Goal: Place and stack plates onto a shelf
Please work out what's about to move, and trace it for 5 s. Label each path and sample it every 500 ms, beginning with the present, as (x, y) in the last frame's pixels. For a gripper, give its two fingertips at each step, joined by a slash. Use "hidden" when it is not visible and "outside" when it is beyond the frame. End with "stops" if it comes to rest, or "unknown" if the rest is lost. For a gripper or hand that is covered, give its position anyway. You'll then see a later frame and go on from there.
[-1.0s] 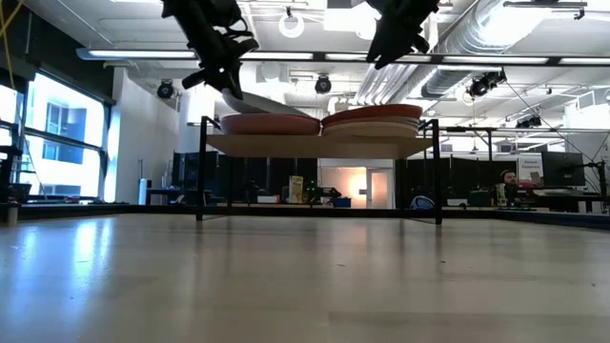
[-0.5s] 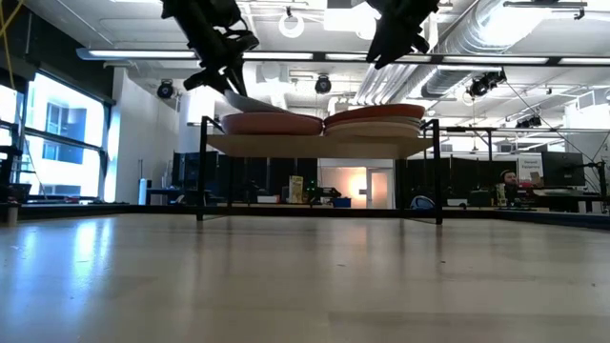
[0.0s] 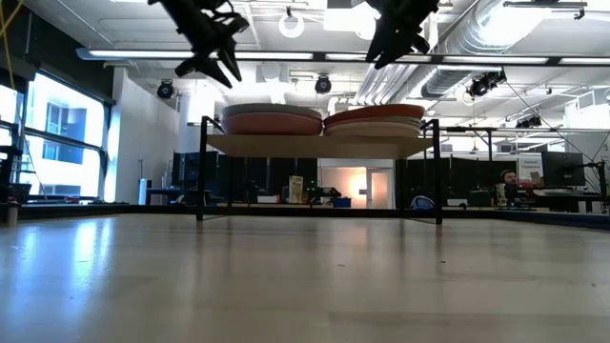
robot's left gripper: (232, 89)/(240, 83) (204, 47)/(211, 41) (191, 47)/(194, 38) (193, 87)/(195, 79) (188, 122)/(189, 115) (185, 133)/(184, 127) (184, 133)/(184, 127) (181, 144)/(180, 138) (181, 144)/(180, 138) (179, 110)/(176, 102) (165, 61)/(157, 50)
robot's right gripper: (368, 63)/(375, 68) (367, 44)/(373, 52) (407, 23)/(409, 35) (431, 70)/(431, 84) (440, 86)/(437, 101) (449, 93)/(444, 108) (459, 143)/(459, 156) (482, 170)/(481, 184) (489, 179)/(489, 192) (484, 162)/(483, 176) (482, 94)/(476, 113)

